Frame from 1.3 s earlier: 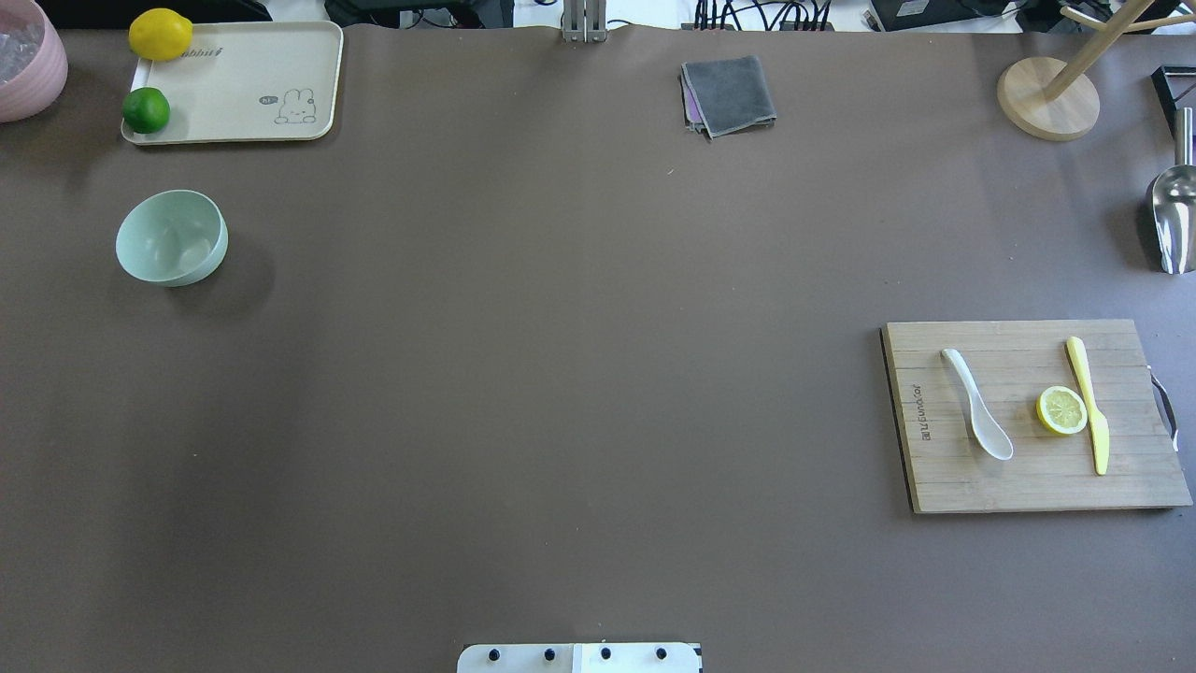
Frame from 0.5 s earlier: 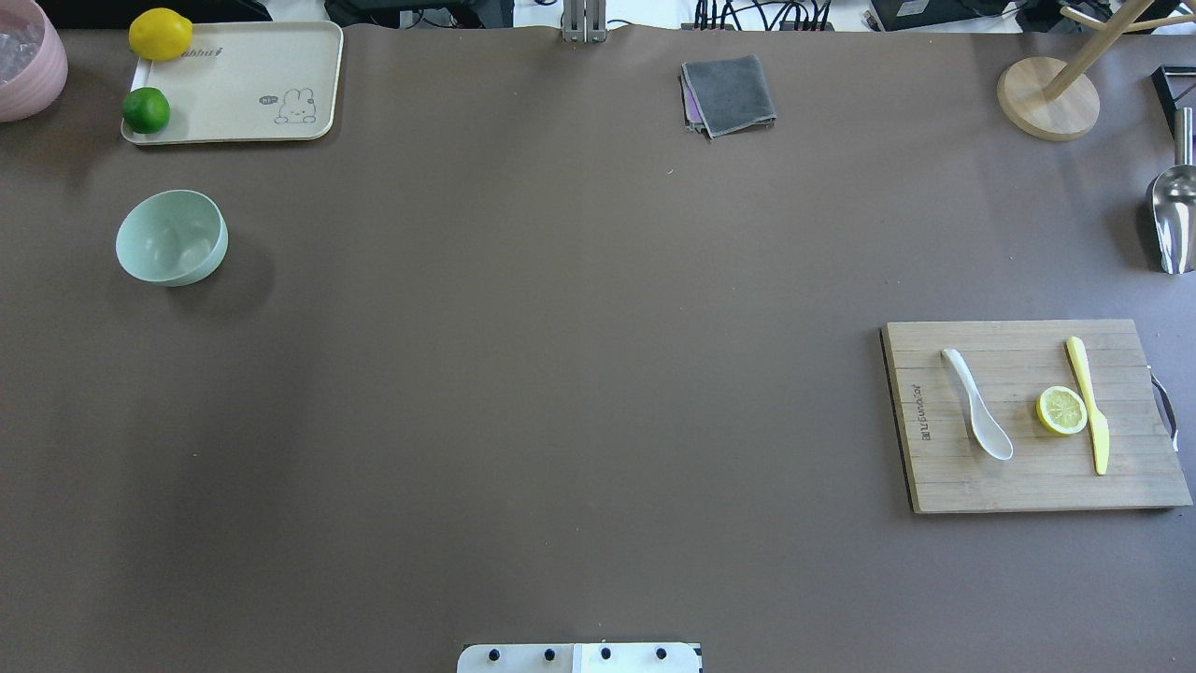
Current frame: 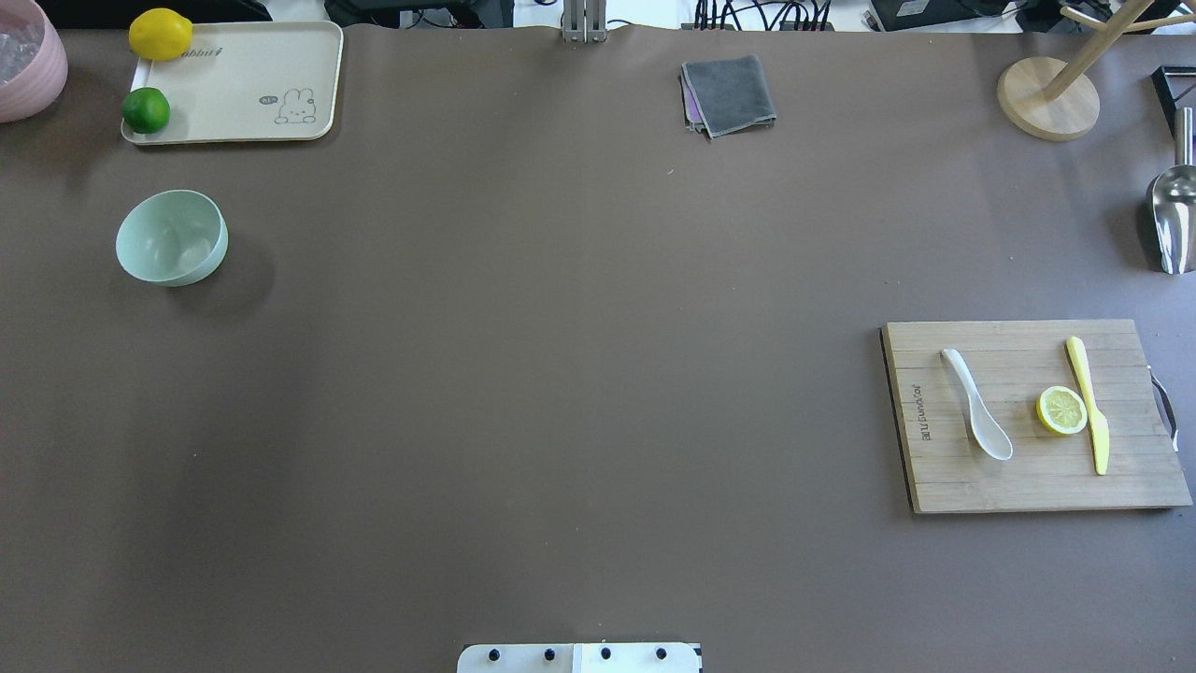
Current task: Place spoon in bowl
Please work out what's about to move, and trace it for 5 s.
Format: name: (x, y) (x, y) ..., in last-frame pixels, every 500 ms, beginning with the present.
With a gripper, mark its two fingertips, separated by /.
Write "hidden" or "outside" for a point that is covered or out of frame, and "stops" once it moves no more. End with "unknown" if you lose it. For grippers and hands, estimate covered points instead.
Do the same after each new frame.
robot's left gripper: outside outside outside outside outside outside outside outside/(57, 185) (82, 208)/(144, 203) (82, 224)/(143, 220) (90, 233)/(149, 230)
robot's right gripper: outside outside outside outside outside outside outside outside outside (1176, 263)/outside (1109, 269)/(1177, 268)

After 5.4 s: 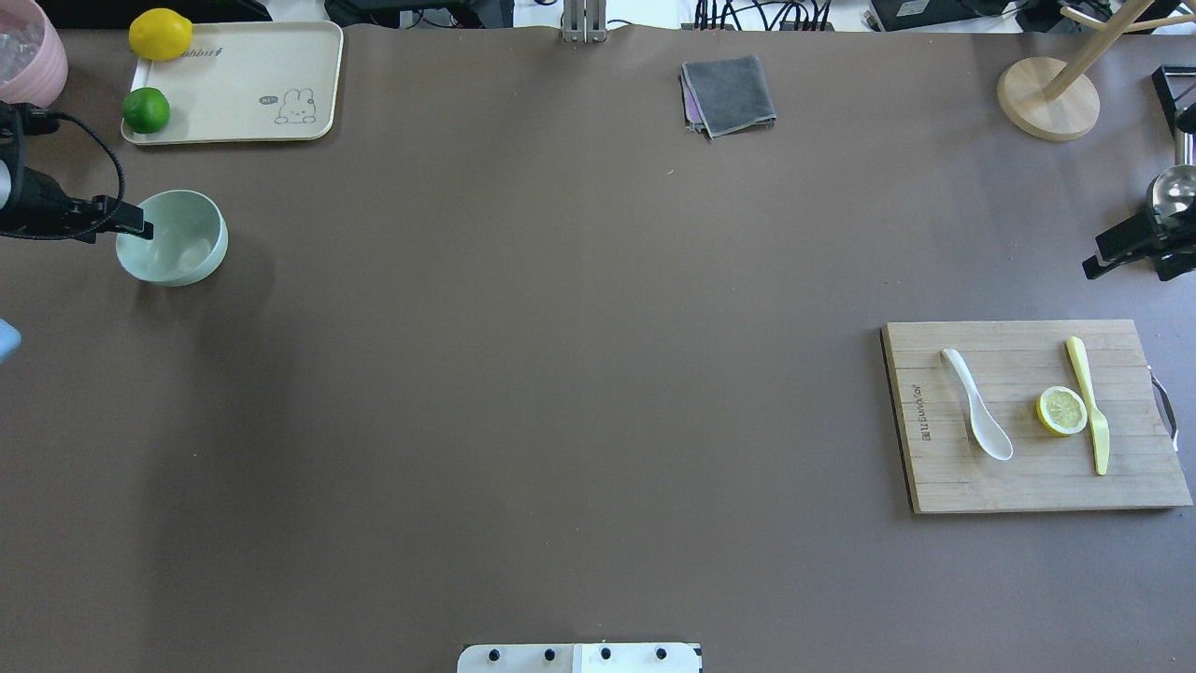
mint green bowl: (172, 237) (198, 228) (297, 205) (435, 178) (523, 238) (573, 289) (577, 312) stops
white soup spoon: (979, 409) (979, 409) (979, 409) (979, 409) (979, 409) (979, 409) (979, 409) (979, 409) (980, 410) (983, 409) (955, 384)
robot's left gripper: (103, 238)/(151, 236) (155, 244)/(158, 244) (223, 177)/(225, 176) (388, 198)/(391, 197) (476, 258)/(479, 257) (524, 312)/(526, 311) (527, 323)/(531, 322) (508, 320)/(569, 296) (494, 291)/(558, 263) (481, 271)/(548, 244) (438, 260)/(506, 239)
robot's right gripper: (1077, 274)/(1147, 277) (1069, 274)/(1139, 277) (1061, 274)/(1131, 278) (1014, 295)/(1085, 296) (954, 331)/(1021, 323) (928, 353)/(993, 343) (937, 366)/(1002, 357) (936, 378)/(1000, 368) (949, 388)/(981, 382) (959, 382)/(970, 380) (949, 360)/(960, 358)

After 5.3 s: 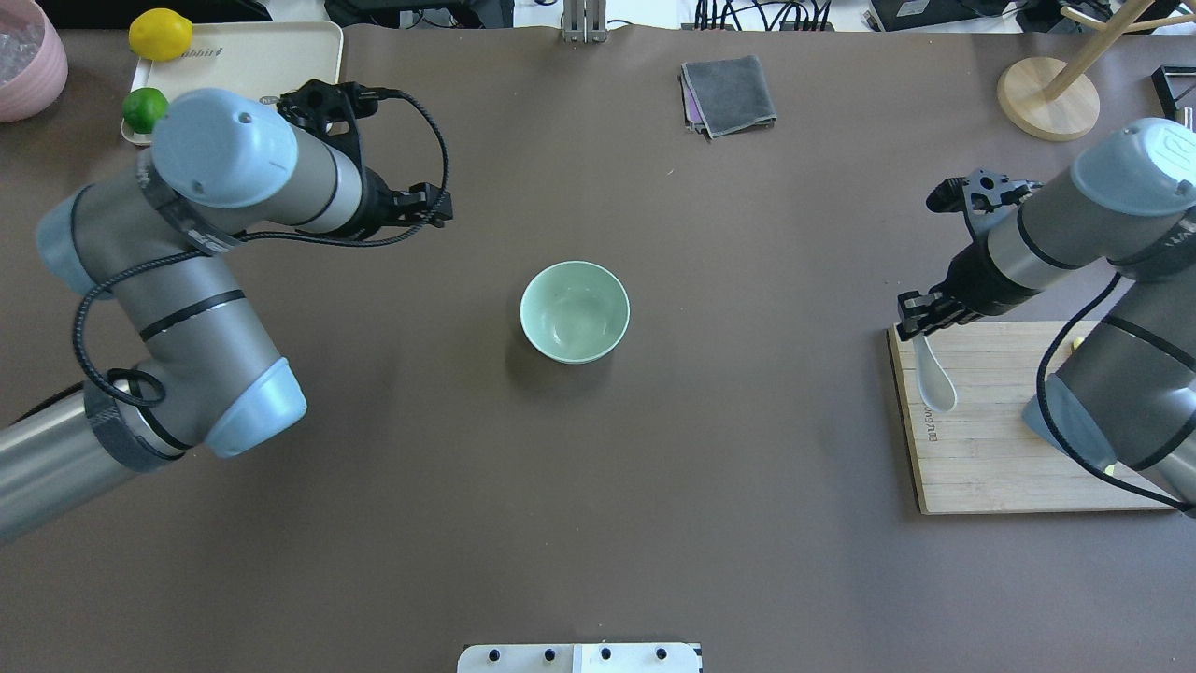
white soup spoon: (929, 363) (795, 319) (670, 308) (574, 314) (571, 311) stops
robot's left gripper: (371, 230)/(442, 220) (163, 161)/(239, 165) (1, 150)/(78, 175) outside/(54, 187) outside/(51, 191) outside/(52, 195) outside/(46, 193) outside outside outside outside
robot's right gripper: (910, 337)/(921, 335) (782, 286)/(794, 286) (630, 268)/(642, 269) (568, 280)/(580, 281) (556, 286)/(572, 287) (532, 242)/(591, 247) (658, 199)/(736, 197) (912, 232)/(992, 206) (1132, 252)/outside outside outside

